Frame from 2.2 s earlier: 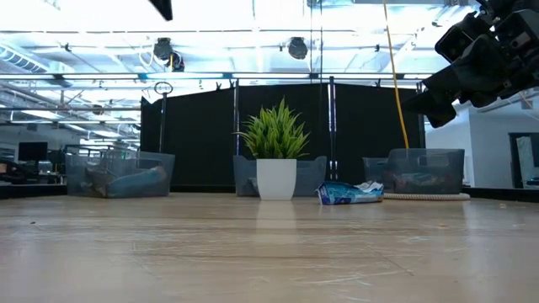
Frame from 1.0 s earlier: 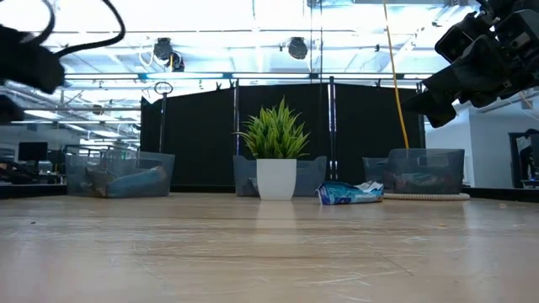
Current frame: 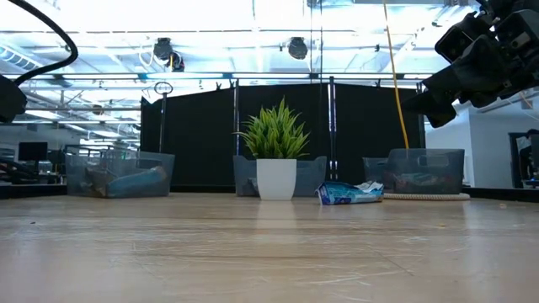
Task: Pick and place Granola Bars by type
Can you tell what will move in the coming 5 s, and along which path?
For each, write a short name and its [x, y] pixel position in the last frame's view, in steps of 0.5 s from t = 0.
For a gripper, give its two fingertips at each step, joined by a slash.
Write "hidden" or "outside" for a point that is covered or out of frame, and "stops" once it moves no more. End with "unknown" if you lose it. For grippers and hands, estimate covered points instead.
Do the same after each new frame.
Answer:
brown and white granola bar: hidden [3, 163] [45, 99] [151, 43] [232, 46] [261, 85] [270, 130] hidden hidden hidden hidden
robot's left gripper: outside outside [70, 95]/[71, 93] [199, 51]/[200, 50] [245, 44]/[246, 44] [263, 92]/[264, 92] [277, 133]/[277, 132] [281, 148]/[282, 148] [282, 170]/[283, 170] [287, 169]/[296, 165] [285, 165]/[300, 158]

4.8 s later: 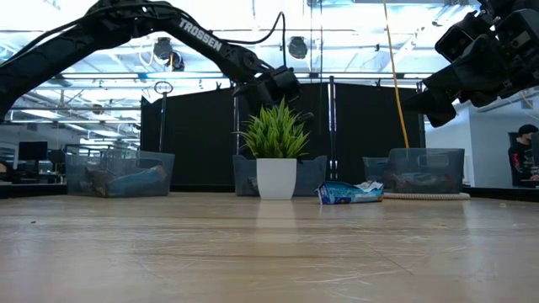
robot's left gripper: [287, 170]/[301, 163] [282, 136]/[296, 127] [296, 45]/[304, 28] [269, 9]/outside [272, 52]/[279, 37] [289, 105]/[301, 98] [308, 145]/[322, 141] [324, 167]/[339, 165] [330, 161]/[347, 159] [333, 183]/[351, 181] [330, 183]/[348, 183]

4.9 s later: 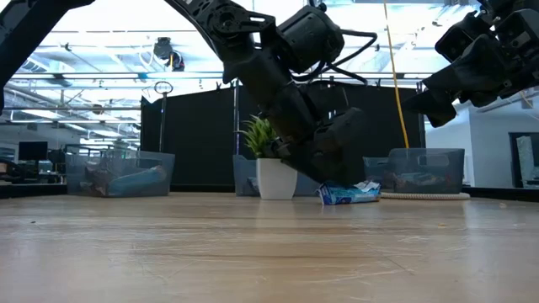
blue granola bar: [349, 194] [348, 194] [353, 161] [331, 90] [283, 39] [259, 55] [258, 82] [257, 115] [253, 147] [251, 164] [252, 170]
robot's left gripper: [330, 182]/[348, 182] [328, 187]/[337, 187] [328, 182]/[329, 182] [319, 79]/[320, 79] [261, 28]/[261, 28] [245, 49]/[245, 49] [250, 79]/[250, 79] [257, 123]/[258, 123] [250, 144]/[251, 143] [245, 163]/[246, 163] [244, 163]/[250, 162]

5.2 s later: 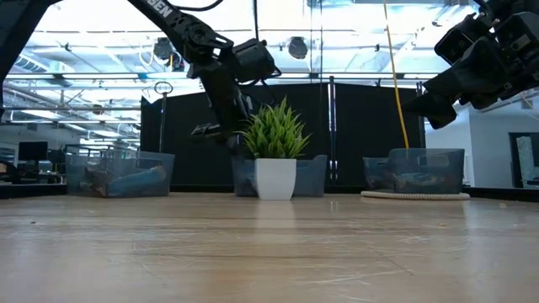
robot's left gripper: [245, 162]/[256, 160] [245, 141]/[262, 135] [261, 54]/[272, 41] outside outside outside outside outside outside [125, 30]/[113, 11] [138, 62]/[129, 47]
robot's right gripper: [420, 89]/[401, 109] [420, 89]/[401, 109] [420, 89]/[401, 109] [420, 89]/[401, 109] [428, 83]/[407, 104] [432, 80]/[410, 101] [437, 45]/[413, 70] [439, 35]/[415, 61] [445, 19]/[420, 47] [452, 4]/[425, 34] [452, 4]/[425, 33]

